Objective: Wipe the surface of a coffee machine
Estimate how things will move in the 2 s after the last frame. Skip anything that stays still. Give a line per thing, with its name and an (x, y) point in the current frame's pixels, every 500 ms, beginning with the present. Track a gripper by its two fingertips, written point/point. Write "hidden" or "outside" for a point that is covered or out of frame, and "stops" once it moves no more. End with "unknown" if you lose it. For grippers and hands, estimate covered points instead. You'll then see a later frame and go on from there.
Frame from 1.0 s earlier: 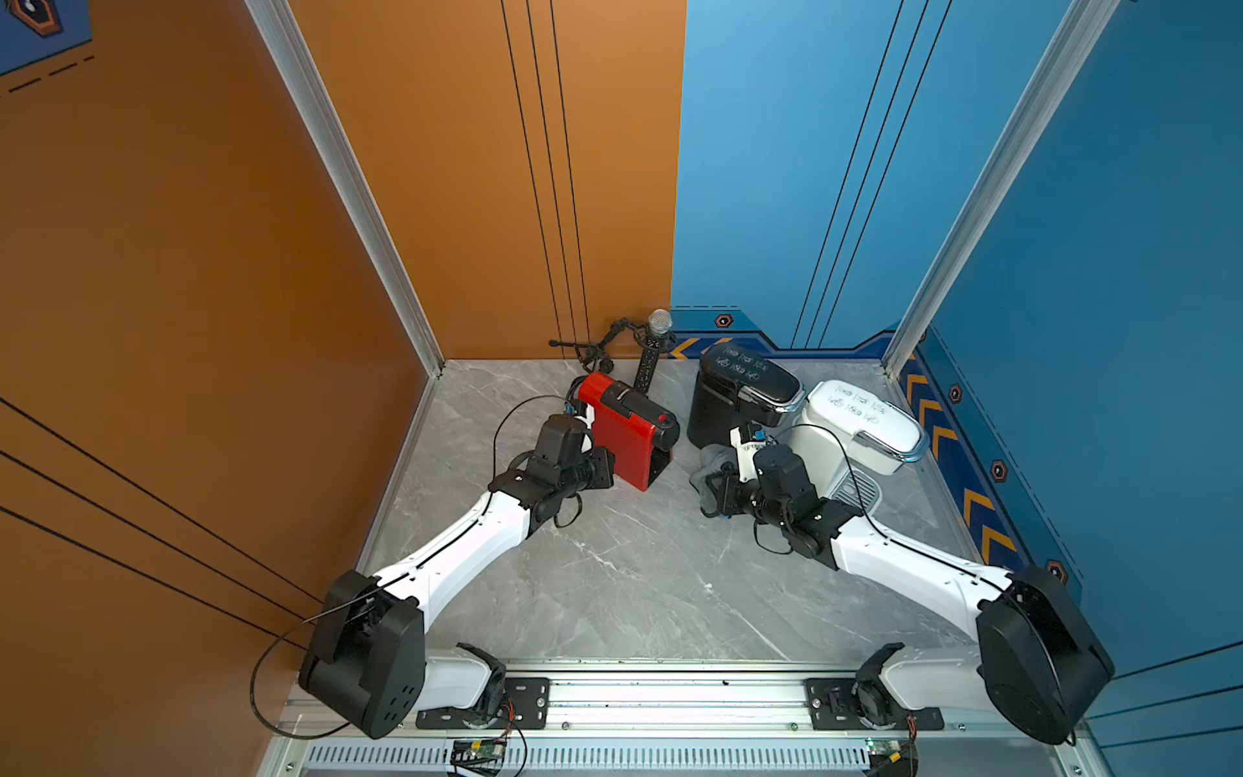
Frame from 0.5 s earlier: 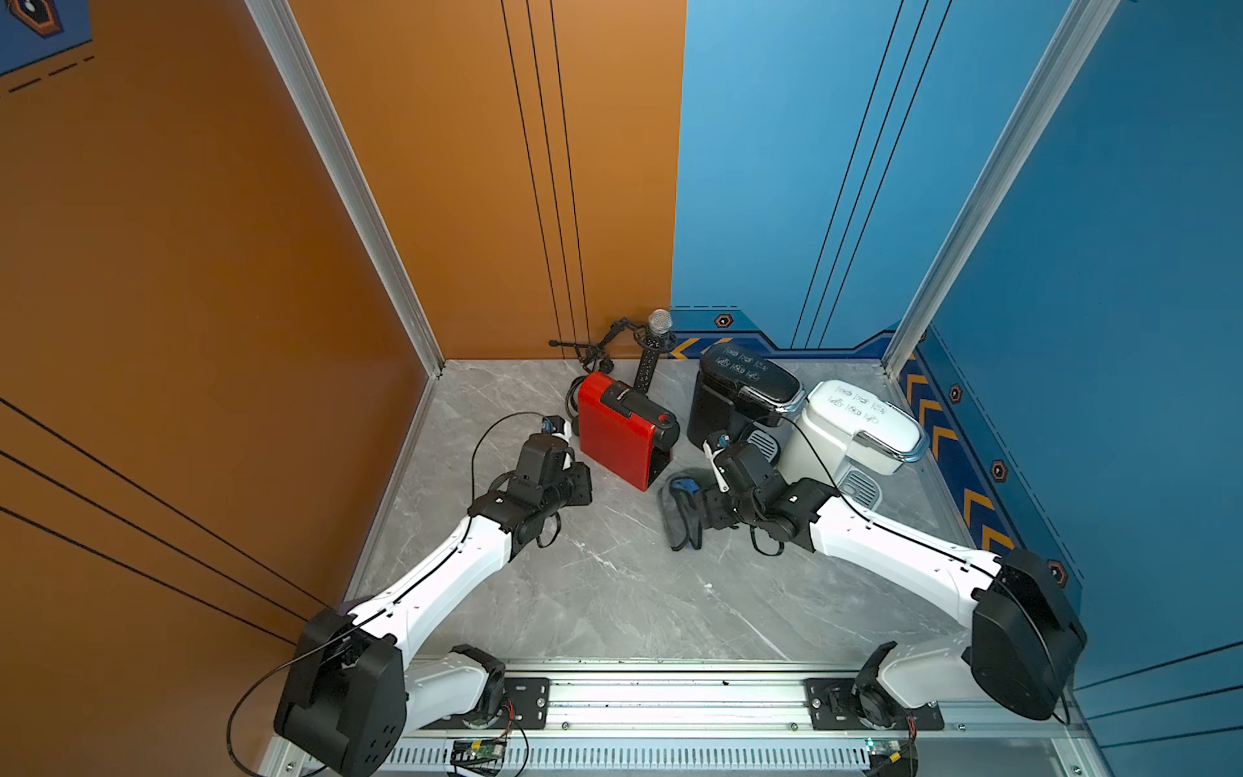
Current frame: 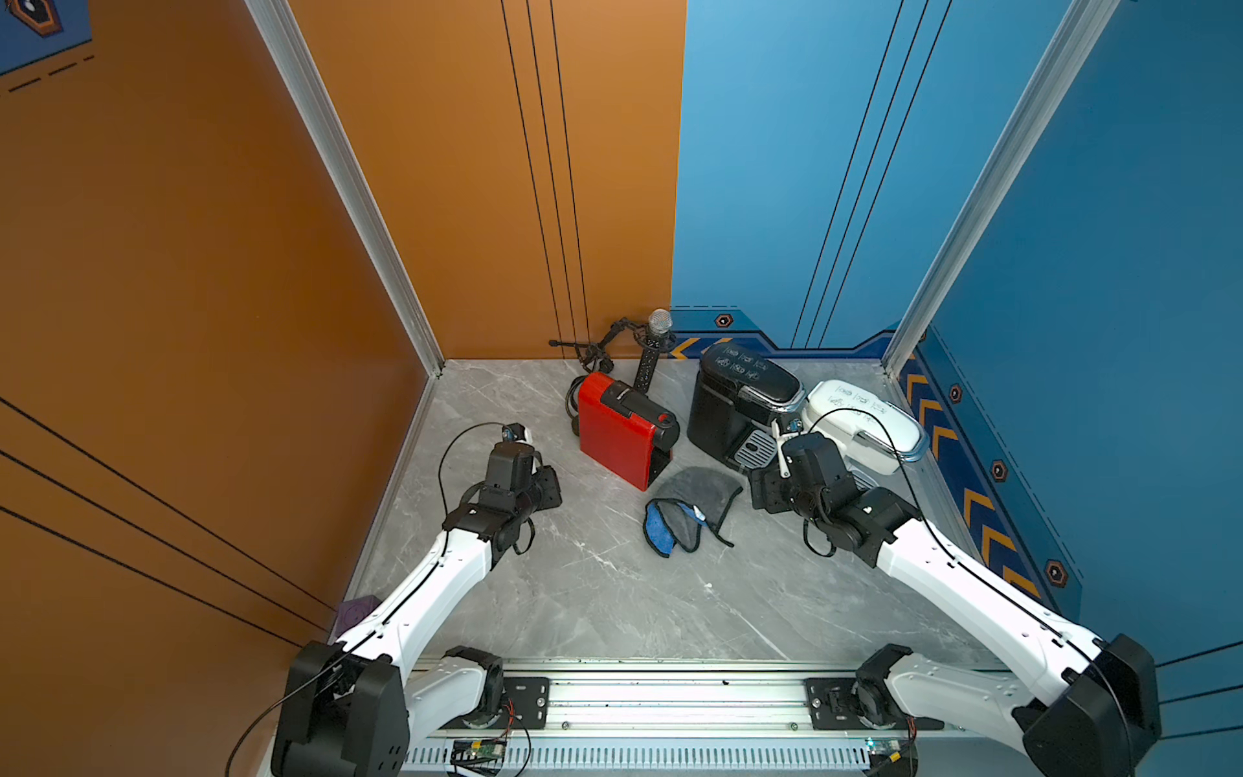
robot's left gripper: (538, 478)/(555, 475) (465, 512)/(510, 489) (440, 510)/(484, 482) (464, 487)/(511, 475) (493, 471)/(539, 471)
robot's right gripper: (750, 476)/(795, 469) (834, 468)/(889, 482) (856, 478)/(908, 499) (840, 470)/(891, 487) (824, 469)/(873, 478)

